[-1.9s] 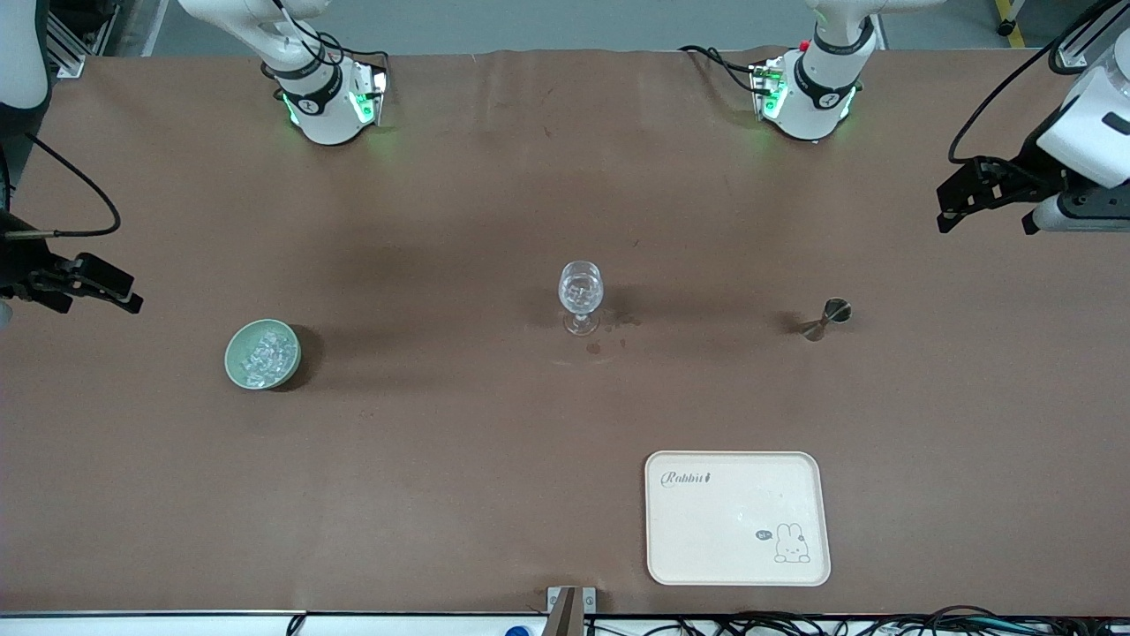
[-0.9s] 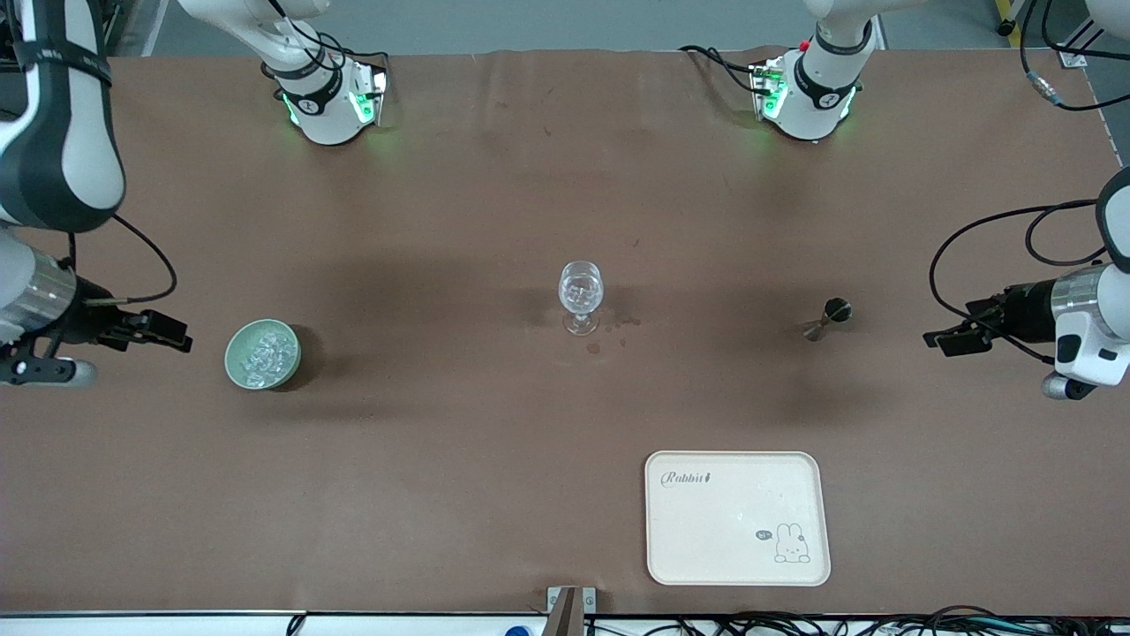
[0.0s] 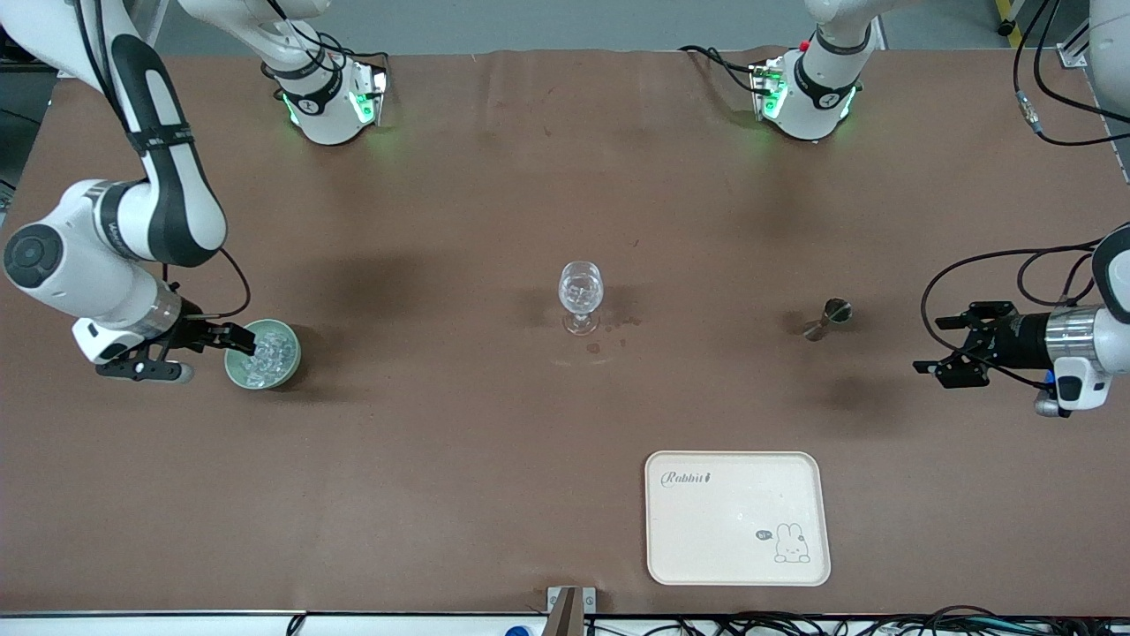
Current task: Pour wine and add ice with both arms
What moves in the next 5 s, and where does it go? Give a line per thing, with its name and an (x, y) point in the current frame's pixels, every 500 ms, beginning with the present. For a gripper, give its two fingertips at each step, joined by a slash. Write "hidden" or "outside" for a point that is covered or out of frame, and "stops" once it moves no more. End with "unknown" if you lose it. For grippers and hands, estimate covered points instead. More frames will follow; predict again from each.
robot's left gripper: (915, 366)/(935, 326) (891, 362)/(897, 316) (857, 352)/(862, 307) (841, 349)/(845, 307) (830, 343)/(835, 304) (824, 336)/(830, 299) (818, 334)/(823, 302) (817, 331)/(821, 305) (816, 328)/(819, 309) stops
robot's right gripper: (202, 347)/(250, 350) (238, 345)/(275, 351) (243, 349)/(276, 355) (247, 346)/(275, 352) (251, 349)/(273, 354) (255, 351)/(268, 354) (224, 351)/(238, 353) (157, 322)/(174, 324) (101, 259)/(120, 259) (75, 249)/(94, 249) (64, 259)/(84, 259)

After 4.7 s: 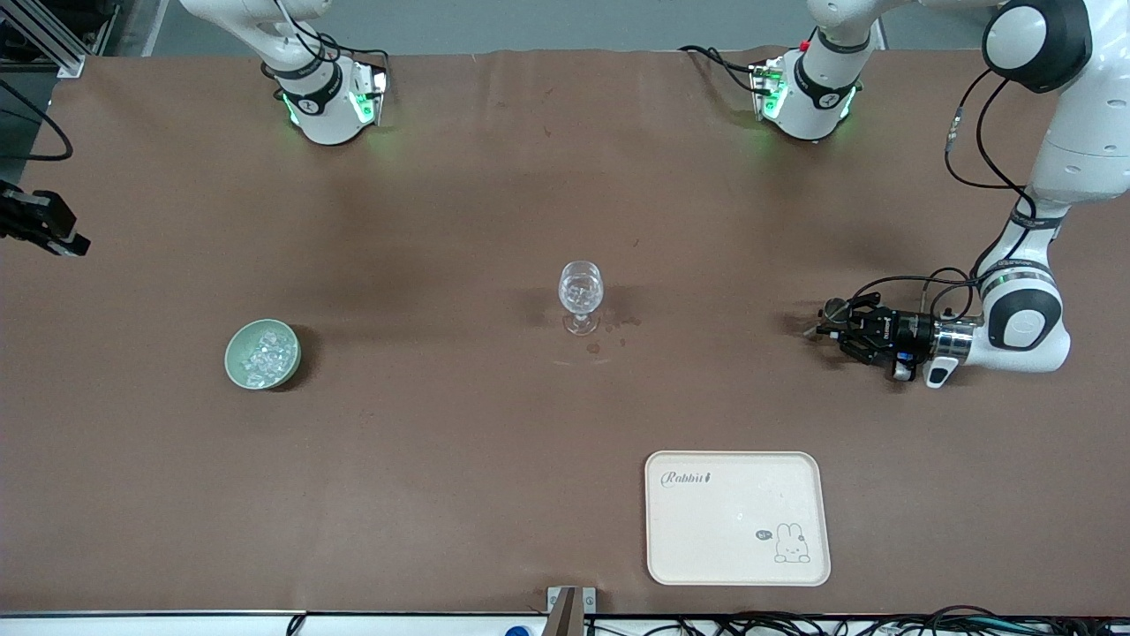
metal jigger: (828, 318) (823, 320) (813, 325) (787, 328) (749, 325) (705, 315) (676, 290) (650, 281) (626, 276) (607, 272) (598, 270)
robot's left gripper: (817, 329)/(819, 314) (816, 326)/(817, 317) (803, 333)/(805, 323) (781, 335)/(783, 324) (740, 334)/(742, 323) (693, 325)/(695, 313) (667, 299)/(669, 287) (637, 292)/(639, 280) (619, 288)/(621, 276) (608, 284)/(611, 272) (602, 281)/(604, 269)
robot's right gripper: (66, 249)/(85, 250) (67, 264)/(86, 264) (77, 268)/(96, 268) stops

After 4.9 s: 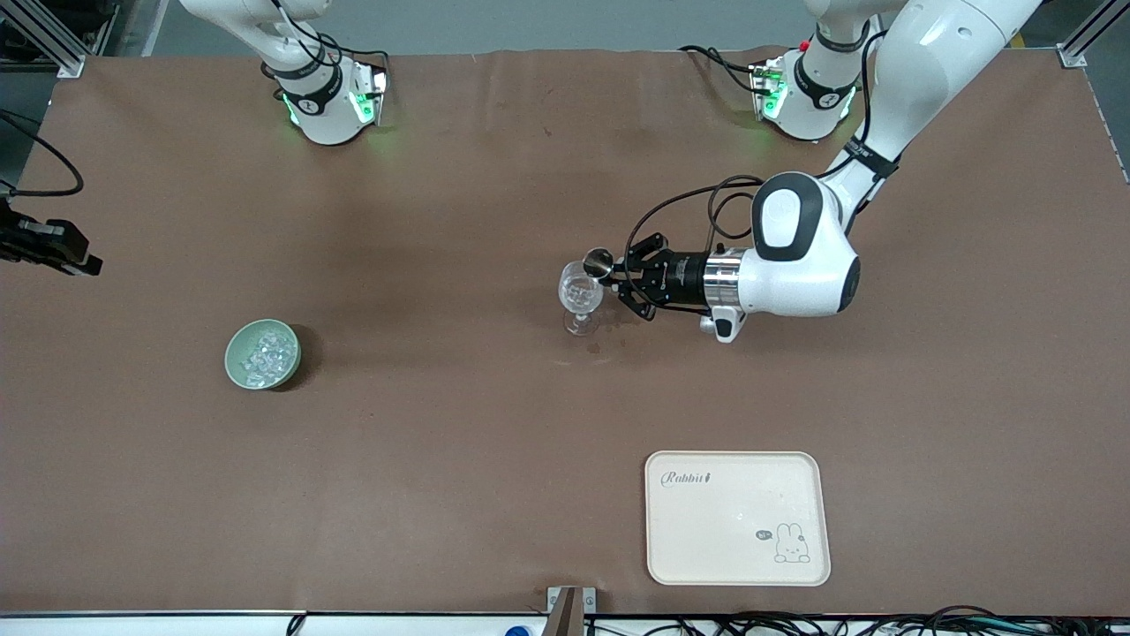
metal jigger: (599, 270) (597, 269) (597, 269) (598, 269) (599, 270) (600, 274) (621, 282) (704, 320) (764, 394) (811, 458) (809, 476)
robot's left gripper: (601, 281)/(604, 269) (602, 278)/(604, 266) (604, 276)/(606, 264) (608, 276)/(609, 265) (609, 277)/(611, 265) (612, 279)/(614, 268) (625, 290)/(628, 278) (691, 329)/(692, 316) (749, 408)/(748, 394) (801, 469)/(796, 456) (808, 496)/(802, 483)
robot's right gripper: (79, 268)/(98, 268) (79, 268)/(98, 268) (79, 268)/(98, 268) (79, 268)/(98, 268) (79, 268)/(98, 269) (79, 269)/(98, 269) (81, 269)/(100, 269) (172, 280)/(190, 282) (404, 278)/(421, 282) (547, 270)/(563, 272) (573, 268)/(589, 270)

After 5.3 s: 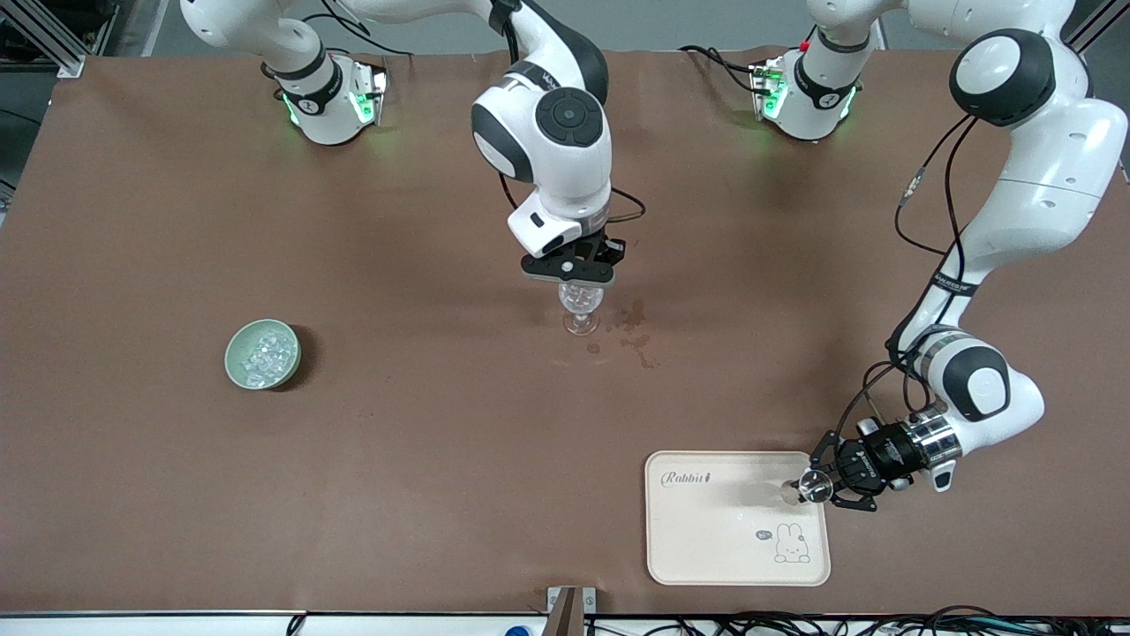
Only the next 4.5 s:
robot's left gripper: (801, 501)/(794, 489) (792, 499)/(786, 488) (787, 499)/(781, 487) (813, 519)/(790, 477) (878, 482)/(867, 429) (906, 438)/(921, 390) (946, 381)/(995, 351) (967, 311)/(1044, 297) (974, 229)/(1057, 222) (947, 184)/(1026, 183)
robot's right gripper: (573, 272)/(589, 274) (571, 272)/(591, 275) (569, 274)/(590, 276) (449, 316)/(492, 323) (239, 332)/(303, 344) (113, 320)/(178, 329) (64, 289)/(131, 296) (2, 239)/(73, 245) outside/(30, 214) outside/(33, 202)

